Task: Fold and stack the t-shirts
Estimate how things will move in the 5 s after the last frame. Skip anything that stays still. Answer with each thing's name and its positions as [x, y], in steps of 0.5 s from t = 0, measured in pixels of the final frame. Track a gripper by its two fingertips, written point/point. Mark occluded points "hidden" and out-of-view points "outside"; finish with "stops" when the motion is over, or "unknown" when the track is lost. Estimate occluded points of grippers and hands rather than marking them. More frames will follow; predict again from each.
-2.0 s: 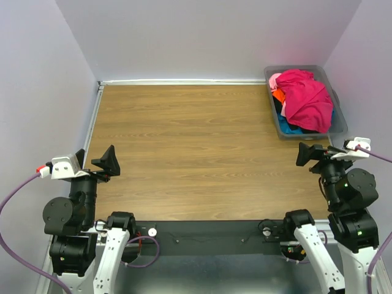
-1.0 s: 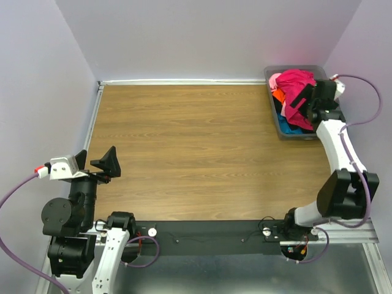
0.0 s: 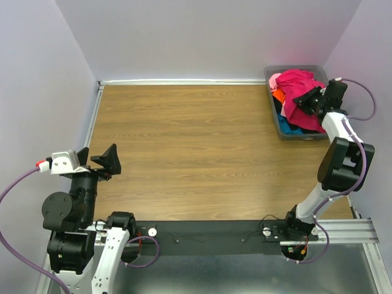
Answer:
crimson t-shirt: [304, 100] [303, 96] [242, 88] [169, 126] [168, 156] [183, 162] [184, 161] [189, 155] [195, 152] [195, 150] [192, 143]
light pink t-shirt: [289, 98] [289, 98] [299, 97] stops
robot's left gripper: [89, 146]/[115, 142] [91, 143]/[117, 139] [105, 139]/[127, 135] [107, 140]/[128, 136] [130, 150]/[147, 143] [142, 156]/[155, 147] [148, 147]/[159, 139] [152, 121]/[164, 114] [151, 150]/[166, 143] [159, 151]/[166, 148] [152, 121]/[166, 116]
robot's right gripper: [294, 99]/[296, 103] [297, 82]/[297, 82] [206, 72]/[206, 72] [169, 70]/[169, 70] [233, 136]/[243, 138] [233, 142]/[244, 144] [223, 160]/[230, 160] [236, 135]/[246, 138] [224, 148]/[238, 149] [227, 152]/[240, 152] [234, 147]/[248, 148]

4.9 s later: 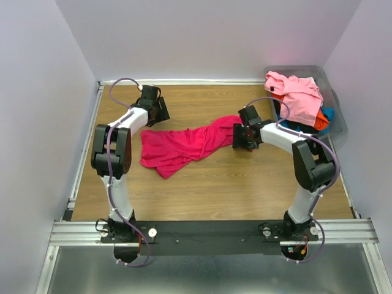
crimson t-shirt: [192, 143] [192, 143] [192, 143] [192, 143] [192, 143] [191, 143] [190, 143] [190, 143] [177, 104] [174, 63] [190, 98]
robot's left gripper: [153, 123]/[167, 118] [139, 153]/[149, 147] [139, 167]/[149, 161] [137, 163]/[147, 158] [142, 159]/[142, 159] [133, 142]/[133, 142] [132, 145]/[132, 145] [132, 146]/[132, 146] [126, 128]/[126, 128] [91, 30]/[91, 30] [130, 139]/[130, 139]
robot's right gripper: [233, 147]/[247, 148] [234, 146]/[247, 147] [234, 149]/[247, 150] [234, 150]/[248, 151] [237, 148]/[251, 149] [233, 128]/[247, 129] [229, 121]/[242, 122] [232, 121]/[242, 121] [235, 109]/[235, 109] [255, 38]/[258, 38] [243, 131]/[254, 130]

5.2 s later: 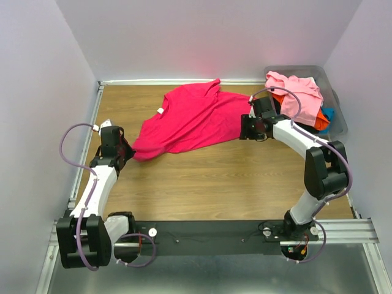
crimson t-shirt: [197, 119] [197, 119] [197, 119] [197, 119] [197, 119] [197, 120] [199, 124] [205, 132] [209, 138] [207, 137] [205, 129]
robot's left gripper: [131, 151]/[131, 151] [128, 151]/[128, 151] [129, 151]/[129, 151] [130, 150]/[130, 150] [131, 150]/[131, 150] [131, 150]/[131, 150] [131, 152]/[131, 152] [130, 156]/[130, 156] [123, 157]/[138, 145] [154, 143]/[159, 141] [158, 132]/[161, 130]
robot's right gripper: [240, 137]/[250, 137] [220, 118]/[230, 118] [212, 112]/[218, 113] [211, 108]/[217, 109] [214, 110]/[216, 111] [225, 113]/[225, 113] [256, 164]/[256, 164] [269, 174]/[269, 174] [261, 164]/[275, 171] [244, 154]/[251, 155] [236, 134]/[243, 135]

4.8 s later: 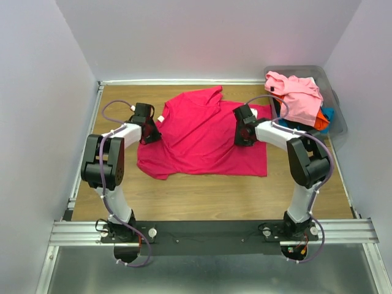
crimson t-shirt: [205, 135] [205, 120] [205, 120] [205, 120] [205, 121] [203, 124] stops
robot's left gripper: [157, 139]/[160, 138] [150, 123]/[159, 117] [134, 141]/[147, 133] [139, 148]/[150, 143] [143, 148]/[143, 148] [128, 162]/[145, 152] [131, 168]/[142, 162] [134, 167]/[146, 161] [139, 165]/[145, 162] [143, 166]/[143, 166] [142, 162]/[142, 162]
robot's right gripper: [237, 143]/[244, 144] [238, 123]/[248, 125] [245, 137]/[259, 139] [247, 145]/[261, 148] [248, 145]/[262, 148] [249, 144]/[262, 147] [247, 150]/[260, 153] [247, 151]/[260, 154] [247, 151]/[260, 154] [254, 150]/[267, 154] [257, 156]/[269, 160]

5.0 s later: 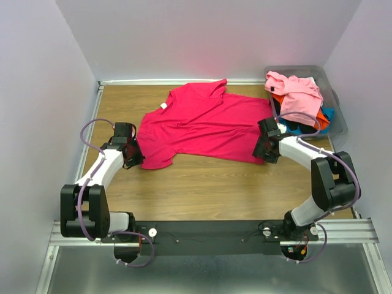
crimson t-shirt: [203, 124] [204, 125] [204, 125] [205, 126] [195, 112] [167, 93] [179, 118] [198, 151] [200, 145] [202, 140] [202, 142]
robot's left gripper: [142, 162]/[142, 162] [142, 161]/[142, 161] [142, 161]/[142, 161] [140, 159]/[140, 159] [113, 114]/[113, 114] [40, 52]/[40, 52] [41, 56]/[41, 56] [130, 89]/[130, 89] [145, 95]/[145, 95] [148, 105]/[148, 105] [144, 111]/[144, 111]
robot's right gripper: [257, 156]/[269, 160] [259, 159]/[267, 163] [259, 161]/[267, 166] [262, 167]/[262, 167] [266, 114]/[266, 114] [301, 63]/[301, 63] [316, 71]/[316, 71] [272, 106]/[272, 106] [268, 103]/[268, 103] [269, 100]/[269, 100] [272, 102]/[272, 102]

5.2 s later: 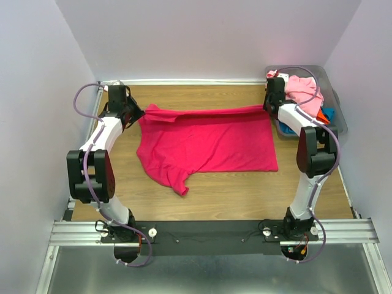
robot's left gripper: [143, 113]/[143, 113] [138, 141]/[150, 129] [134, 165]/[148, 154] [146, 169]/[157, 162] [144, 159]/[145, 159] [132, 161]/[149, 151] [128, 156]/[145, 147] [129, 153]/[146, 145] [131, 151]/[148, 144] [131, 151]/[147, 144] [125, 148]/[142, 140]
robot's right gripper: [272, 105]/[272, 105] [264, 107]/[274, 109] [227, 134]/[237, 133] [196, 176]/[204, 172] [199, 175]/[208, 170] [187, 177]/[195, 171] [174, 186]/[179, 182] [188, 167]/[188, 167] [194, 157]/[199, 155] [178, 173]/[181, 170] [182, 180]/[185, 174]

